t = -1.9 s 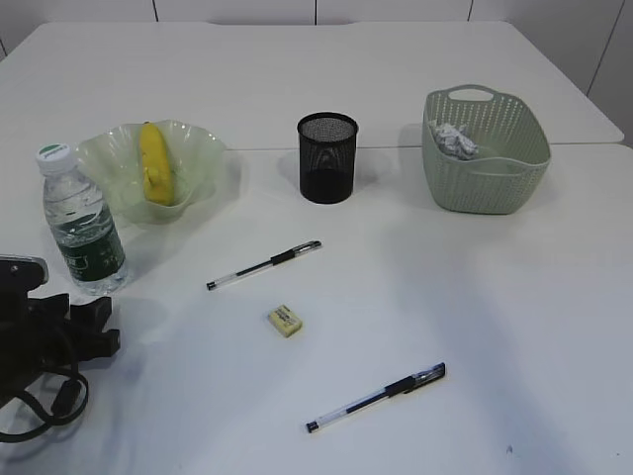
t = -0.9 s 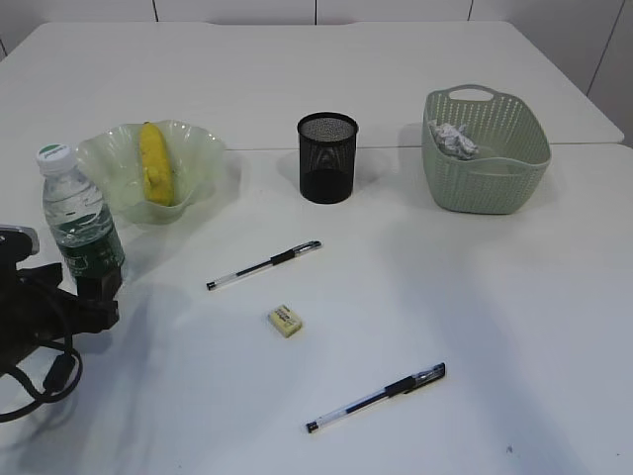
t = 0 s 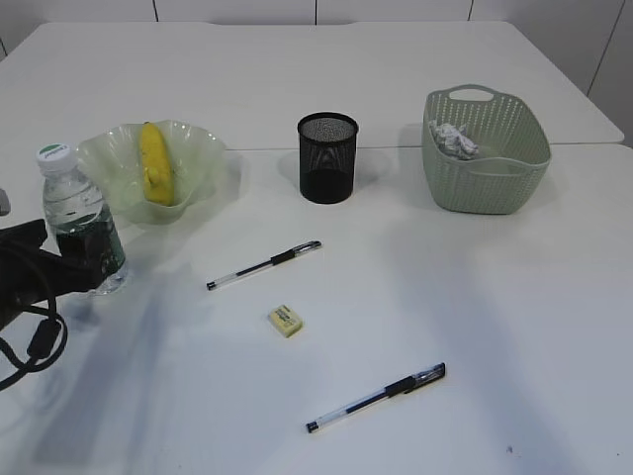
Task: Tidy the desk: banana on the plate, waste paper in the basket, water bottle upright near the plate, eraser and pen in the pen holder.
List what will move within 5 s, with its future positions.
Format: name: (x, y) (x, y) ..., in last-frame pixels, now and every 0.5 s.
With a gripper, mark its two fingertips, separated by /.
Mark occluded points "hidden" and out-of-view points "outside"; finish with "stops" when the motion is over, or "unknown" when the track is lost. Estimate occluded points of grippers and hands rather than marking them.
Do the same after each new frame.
robot's left gripper: (46, 230)/(98, 230) (22, 182)/(78, 180) (8, 133)/(66, 134) outside/(16, 71) outside outside outside outside outside outside outside
robot's right gripper: outside outside outside outside outside outside outside outside/(607, 9) (483, 62)/(522, 68) (399, 143)/(435, 139) (370, 189)/(404, 182)

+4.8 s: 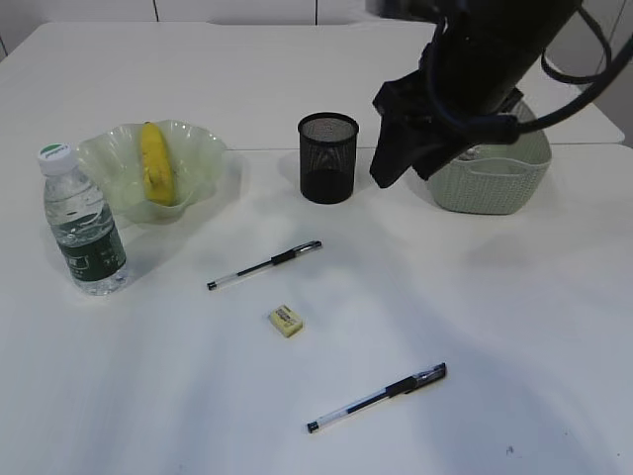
robot's right gripper: (380, 179)/(414, 173) (349, 207)/(383, 198) (306, 234)/(339, 223) (287, 266)/(319, 251) (286, 287)/(317, 270) (273, 305)/(305, 286) (271, 312)/(302, 293) (265, 302)/(295, 284) (263, 304)/(294, 285) (267, 308)/(297, 289) (269, 319)/(299, 300)

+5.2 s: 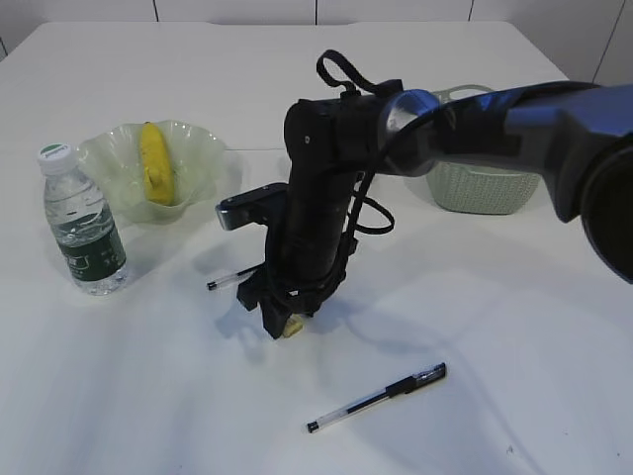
yellow eraser: (285, 321) (286, 321) (289, 319) (294, 316) (297, 314) (297, 314) (297, 314) (298, 313) (300, 311) (301, 310) (293, 291)
robot's right gripper: (275, 333)/(305, 313) (275, 333)/(305, 314) (286, 331)/(314, 310) (291, 327)/(318, 305) (287, 324)/(315, 303) (287, 324)/(315, 303) (286, 323)/(314, 302) (286, 318)/(309, 300) (290, 315)/(306, 303) stops

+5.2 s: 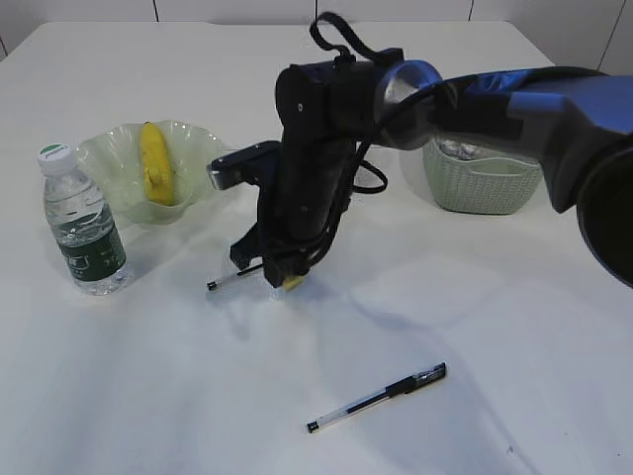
yellow eraser: (287, 277) (255, 213) (247, 156) (266, 116) (295, 80) (320, 50) (329, 63) (337, 77) (336, 84) (335, 91) (331, 120)
robot's right gripper: (276, 282)/(290, 273) (244, 211)/(258, 204) (237, 148)/(252, 141) (261, 109)/(277, 103) (294, 73)/(309, 69) (306, 38)/(322, 35) (302, 75)/(317, 71) (330, 72)/(345, 68) (333, 75)/(347, 72) (327, 85)/(342, 83) (324, 117)/(338, 115)

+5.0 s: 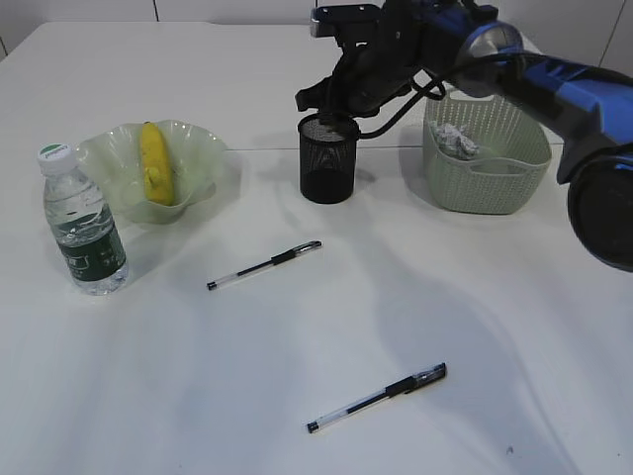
yellow eraser: (330, 123) (330, 126) (325, 148) (319, 171) (316, 183) stops
robot's right gripper: (324, 119)/(338, 117) (324, 121)/(338, 119) (323, 121)/(339, 119) (322, 119)/(339, 117) (320, 88)/(338, 86) (327, 76)/(346, 74) (336, 54)/(363, 54) (343, 45)/(372, 51) (326, 38)/(355, 51) (319, 36)/(347, 52) (307, 28)/(342, 58)

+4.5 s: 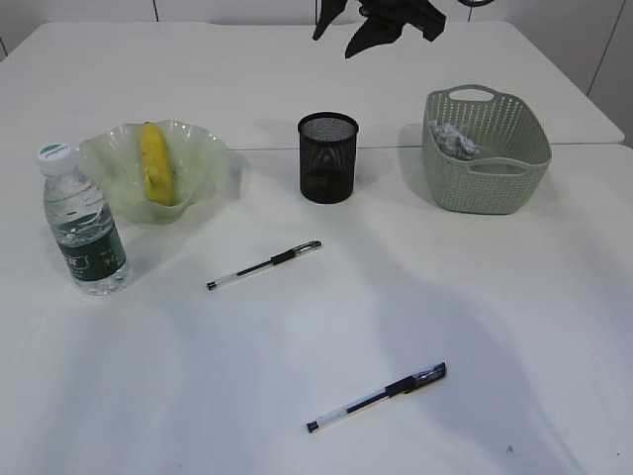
robot's right gripper: (319, 36)/(347, 52) (308, 28)/(342, 58) (300, 30)/(338, 54) (340, 40)/(379, 42) (356, 30)/(395, 26) outside outside outside outside outside (506, 54)/(559, 46)

